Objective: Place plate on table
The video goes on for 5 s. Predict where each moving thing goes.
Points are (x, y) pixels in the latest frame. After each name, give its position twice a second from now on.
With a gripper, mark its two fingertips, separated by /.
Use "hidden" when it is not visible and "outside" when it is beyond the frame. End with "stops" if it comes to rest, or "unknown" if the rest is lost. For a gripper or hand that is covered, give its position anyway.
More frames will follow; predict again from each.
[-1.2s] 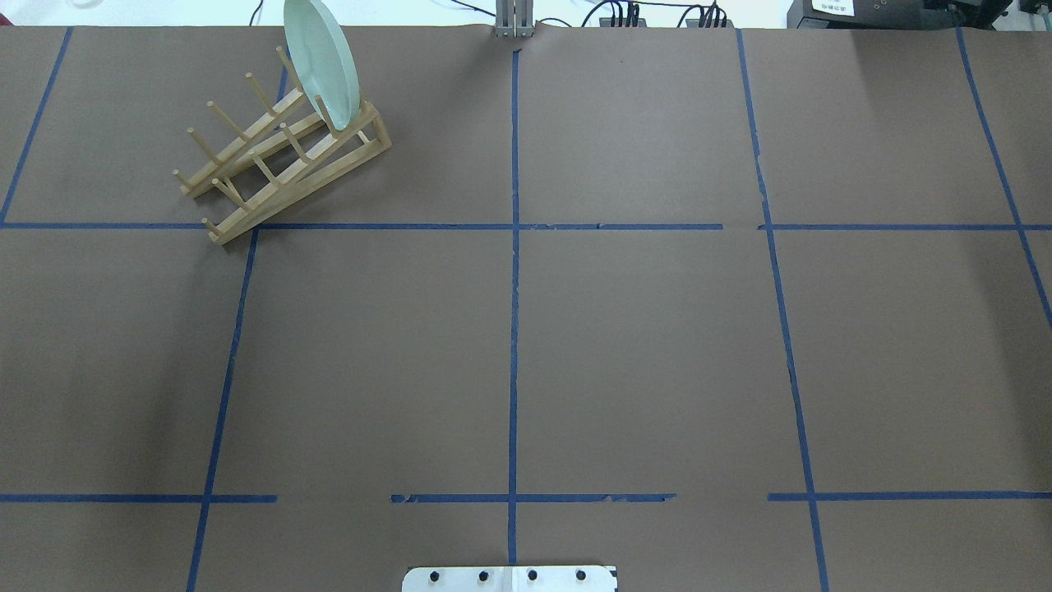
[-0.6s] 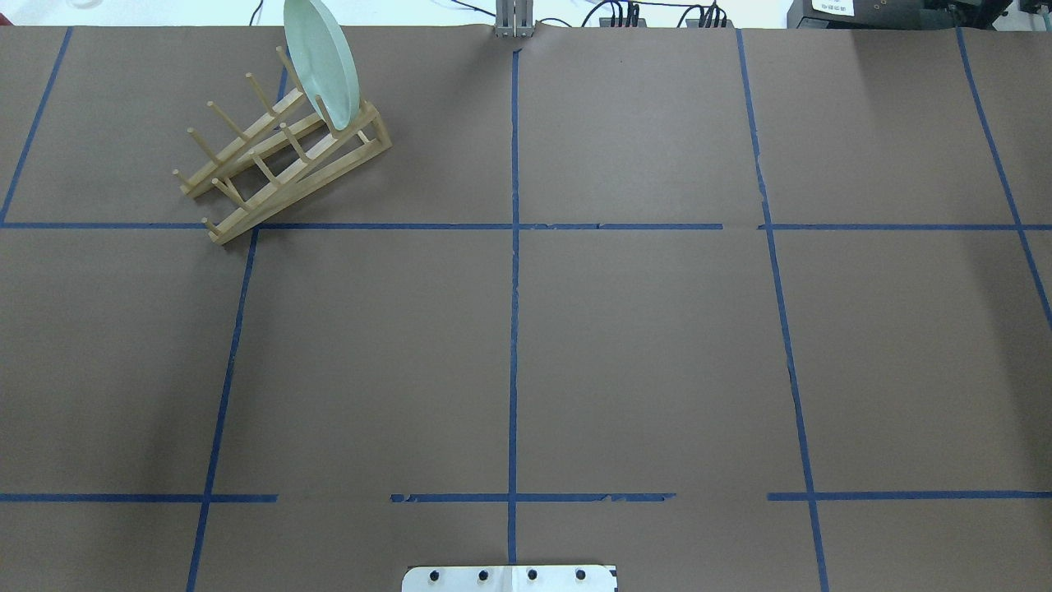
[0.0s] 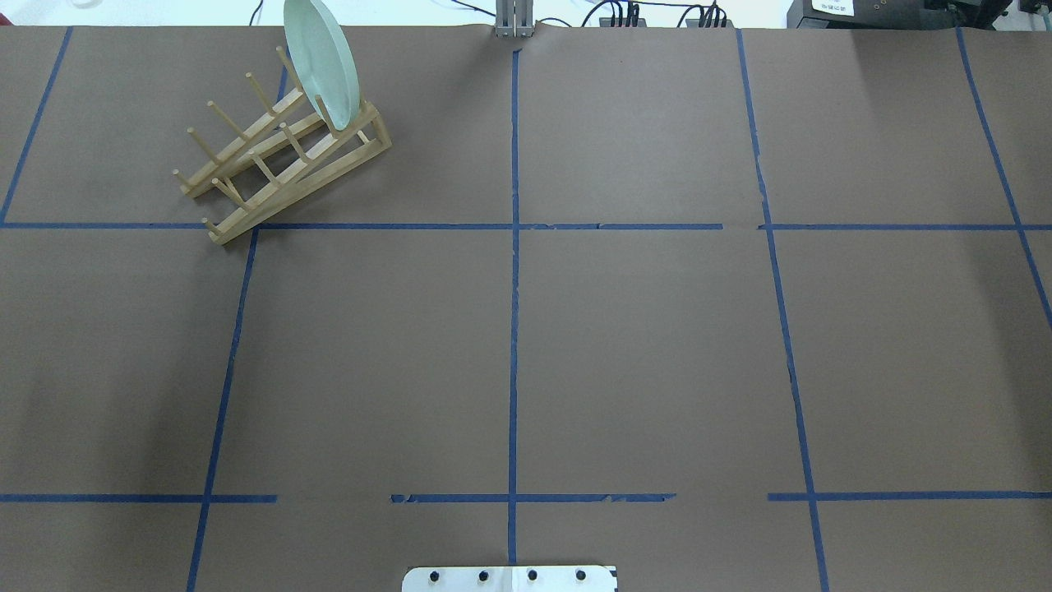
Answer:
pale green plate: (322, 59) (322, 59) (322, 59) (322, 59) (322, 59) (330, 52) (327, 24) (331, 48) (358, 242) (377, 351) (378, 359)
robot's left gripper: outside outside/(16, 103) (139, 72)/(168, 16) (266, 27)/outside (321, 35)/outside (334, 19)/outside outside (348, 1)/outside (404, 219)/(406, 217) (431, 308)/(433, 307) (410, 316)/(442, 305)

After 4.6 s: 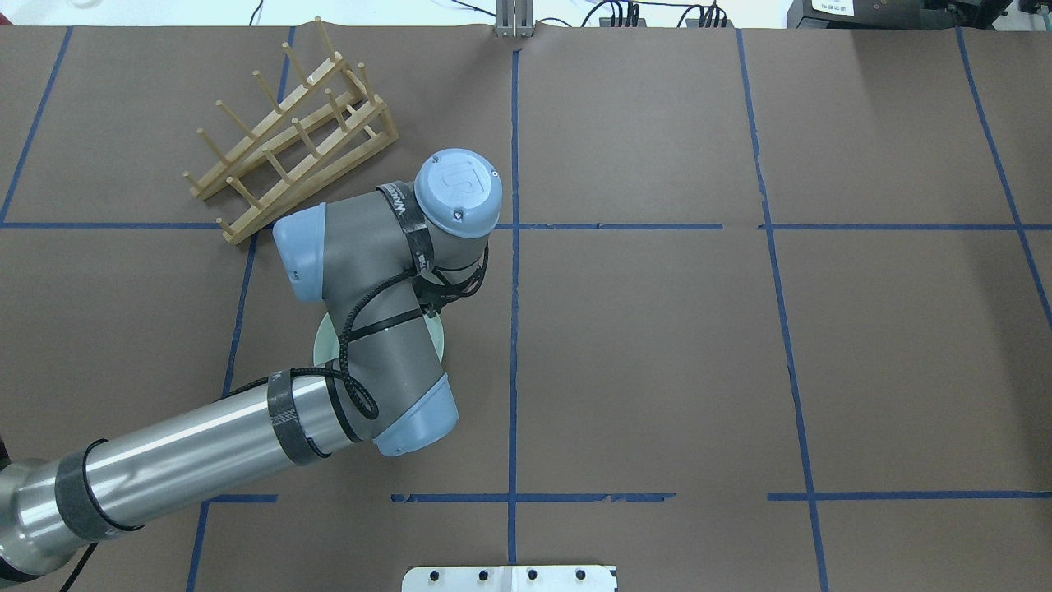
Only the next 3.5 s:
robot's left gripper: (432, 311)/(434, 311) (405, 310)/(440, 299) (241, 194)/(307, 183) outside/(53, 157) outside outside outside outside

